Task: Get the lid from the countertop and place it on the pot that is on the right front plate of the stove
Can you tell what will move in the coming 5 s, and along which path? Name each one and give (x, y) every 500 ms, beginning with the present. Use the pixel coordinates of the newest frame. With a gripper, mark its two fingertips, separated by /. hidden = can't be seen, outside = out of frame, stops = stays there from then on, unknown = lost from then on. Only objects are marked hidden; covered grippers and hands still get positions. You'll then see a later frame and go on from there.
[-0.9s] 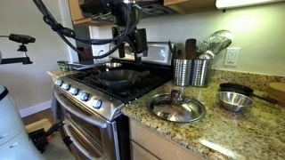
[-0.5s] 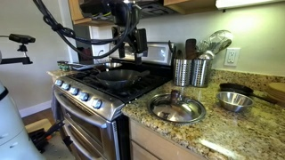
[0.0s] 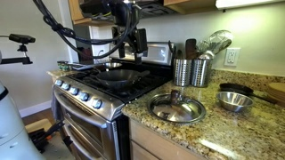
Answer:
shiny metal lid with knob: (176, 107) (176, 107) (176, 107) (176, 107) (176, 107) (176, 107) (176, 107) (176, 107) (178, 107) (181, 96) (179, 78)
gripper: (138, 64)/(123, 58) (149, 64)/(133, 58) (169, 77)/(153, 71) (184, 86)/(167, 80) (182, 87)/(166, 81) (182, 92)/(167, 85) (184, 99)/(169, 92) (182, 102)/(171, 97) (179, 100)/(172, 97) (183, 90)/(175, 88) (182, 70)/(173, 69)

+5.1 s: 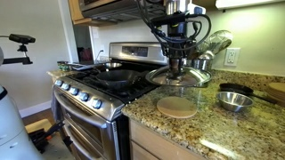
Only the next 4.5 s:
shiny metal lid with knob: (178, 76) (162, 58) (140, 58) (124, 62) (119, 69) (117, 73) stops
gripper: (181, 67)/(172, 66) (166, 50)/(158, 50) (144, 51)/(136, 51) (127, 56)/(120, 56) (123, 63)/(116, 63) (122, 67)/(115, 67) (123, 68)/(113, 67) (124, 66)/(111, 66) (124, 66)/(111, 66) (125, 61)/(111, 61)

